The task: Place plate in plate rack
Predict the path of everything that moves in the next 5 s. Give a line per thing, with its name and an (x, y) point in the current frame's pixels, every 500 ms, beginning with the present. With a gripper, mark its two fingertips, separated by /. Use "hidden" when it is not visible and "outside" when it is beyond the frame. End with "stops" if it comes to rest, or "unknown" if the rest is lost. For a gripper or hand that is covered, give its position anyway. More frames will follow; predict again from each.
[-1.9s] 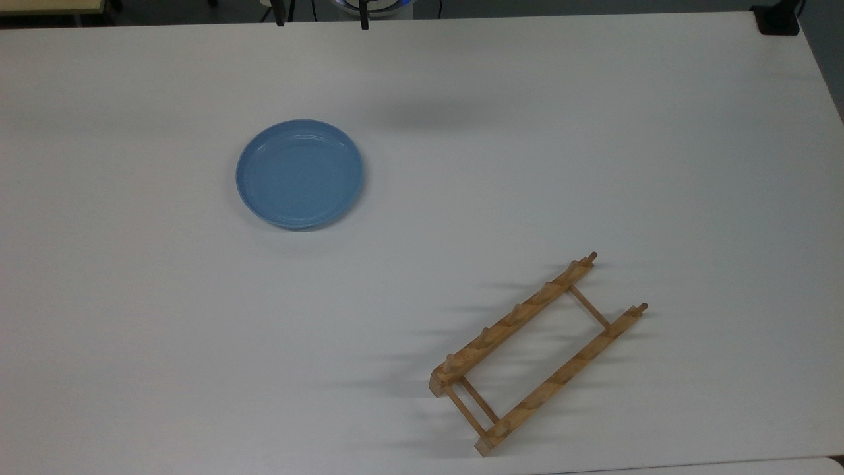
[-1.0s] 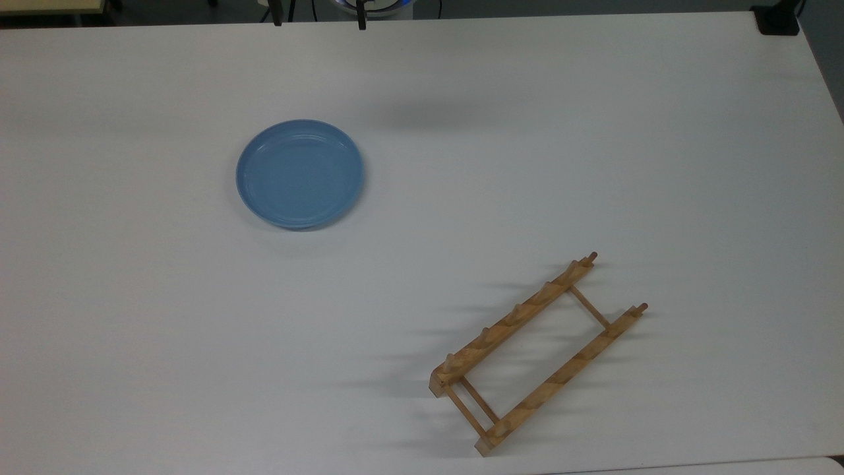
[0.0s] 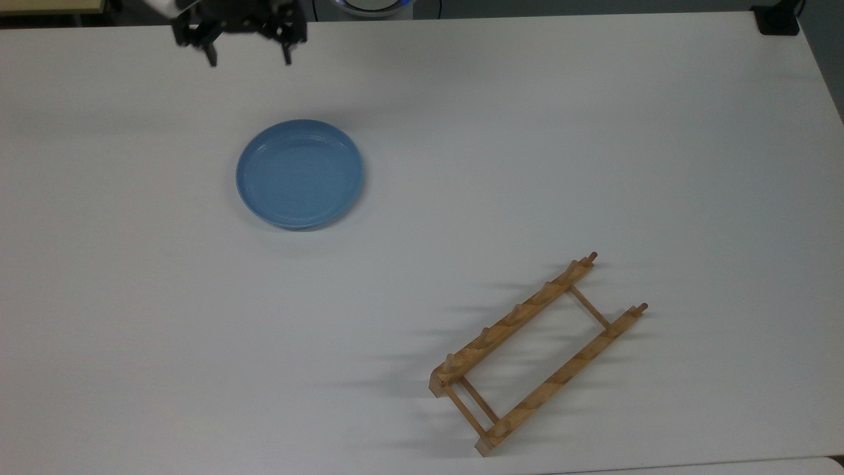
blue plate: (299, 174) (299, 174) (299, 174) (299, 174) (295, 182) (292, 180) (356, 158) (475, 149) (571, 181) (626, 230) (637, 246)
gripper: (219, 62)/(287, 61) (197, 119)/(257, 122) (212, 162)/(261, 165) (228, 169)/(254, 171) (235, 179)/(243, 180) (224, 167)/(227, 168) (269, 135)/(273, 135) (389, 104)/(394, 104) (517, 123)/(522, 125) (567, 178)/(571, 180) (576, 195)/(580, 197)

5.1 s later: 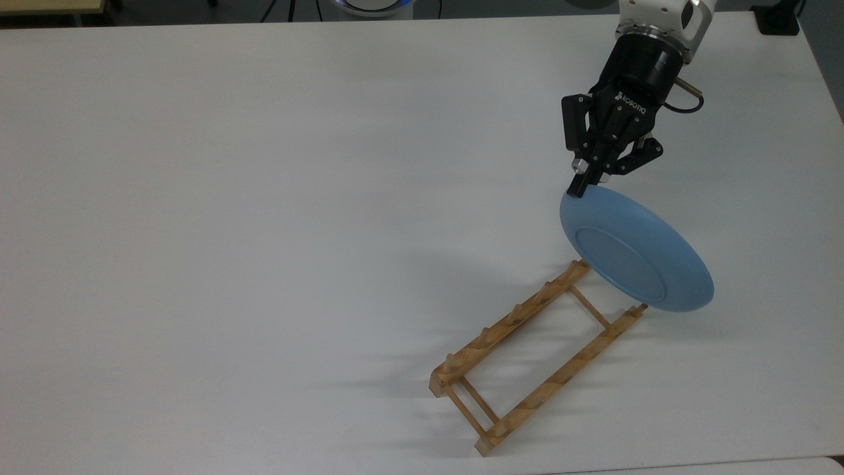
blue plate: (637, 248) (636, 252) (629, 261) stops
gripper: (576, 197)/(580, 199) (583, 203)/(587, 205) (582, 217)/(585, 219) (571, 218)/(588, 229) (555, 197)/(610, 230) (552, 192)/(610, 226) (543, 187)/(603, 222) (538, 173)/(600, 207) (501, 86)/(571, 118) (413, 4)/(485, 29) outside

